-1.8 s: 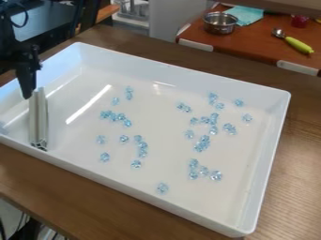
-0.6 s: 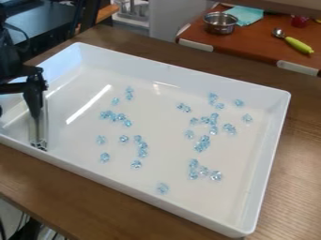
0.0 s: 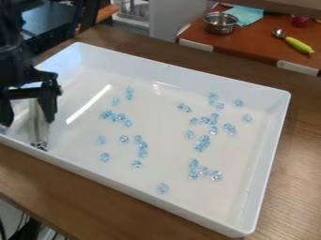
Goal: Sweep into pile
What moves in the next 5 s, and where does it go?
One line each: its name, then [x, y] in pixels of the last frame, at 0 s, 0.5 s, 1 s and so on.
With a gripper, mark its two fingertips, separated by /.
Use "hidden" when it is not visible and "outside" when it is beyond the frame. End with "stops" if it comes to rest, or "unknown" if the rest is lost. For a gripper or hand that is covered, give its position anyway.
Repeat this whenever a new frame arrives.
silver aluminum bar: [39, 119] [38, 119] [41, 118] [66, 120] [98, 124] [127, 126] [176, 127] [210, 119] [224, 91] [157, 90] [121, 113]
blue crystal beads: [173, 132] [173, 132] [174, 132] [175, 131] [176, 131] [181, 132] [196, 133] [210, 132] [215, 132] stops
black robot gripper: [7, 126]/[50, 123] [19, 125]/[48, 123] [27, 124]/[49, 122] [53, 124]/[74, 122] [87, 128]/[109, 125] [119, 130]/[140, 128] [168, 131]/[188, 127] [200, 122]/[221, 119] [214, 97]/[236, 91] [148, 95]/[168, 90] [114, 118]/[134, 113]

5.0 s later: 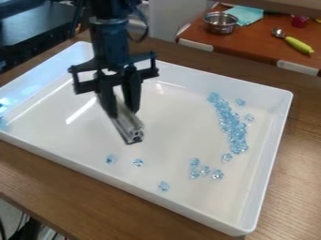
silver aluminum bar: [121, 113] [123, 143] [129, 144] [154, 129] [188, 114] [205, 97] [185, 69] [126, 99] [111, 125] [128, 137] [147, 132]
white plastic tray: [151, 129] [151, 129] [149, 122] [145, 112] [144, 110] [144, 110] [144, 110] [144, 110] [144, 110] [144, 110] [142, 107]
blue crystal beads: [215, 132] [215, 132] [214, 124] [213, 113] [214, 109] [214, 108] [214, 108] [214, 108] [214, 108] [214, 108] [214, 105]
black robot gripper: [114, 118]/[134, 113] [116, 148]/[137, 141] [125, 149]/[144, 143] [154, 134]/[171, 128] [190, 119]/[205, 112] [208, 102]/[223, 94] [186, 73]/[201, 65] [126, 103]/[142, 95] [114, 130]/[128, 120] [131, 147]/[146, 136] [152, 141]/[165, 131]

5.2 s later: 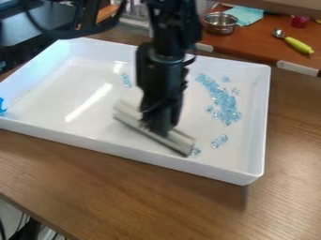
silver aluminum bar: [154, 128] [182, 115] [198, 105] [185, 67] [113, 54] [96, 72] [99, 85] [132, 86] [151, 81] [149, 66] [146, 51]
blue crystal beads: [213, 103] [214, 102] [216, 101] [217, 101] stops
black robot gripper: [161, 137]/[173, 127] [189, 123]/[201, 114] [203, 112]/[216, 103] [185, 72]/[201, 65] [106, 57]/[125, 55] [88, 73]/[107, 73] [89, 87]/[107, 89] [123, 88]/[141, 90] [142, 83]/[160, 84] [140, 68]/[159, 69] [137, 54]/[157, 54]

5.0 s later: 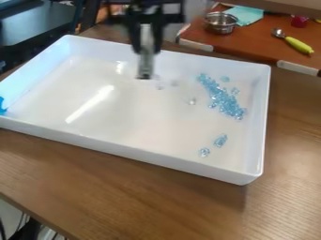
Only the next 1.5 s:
silver aluminum bar: [146, 51] [134, 74] [146, 88] [178, 90]
black robot gripper: [137, 54]/[157, 54] [126, 75]/[144, 77] [138, 89]/[156, 91] [170, 91]/[187, 93]

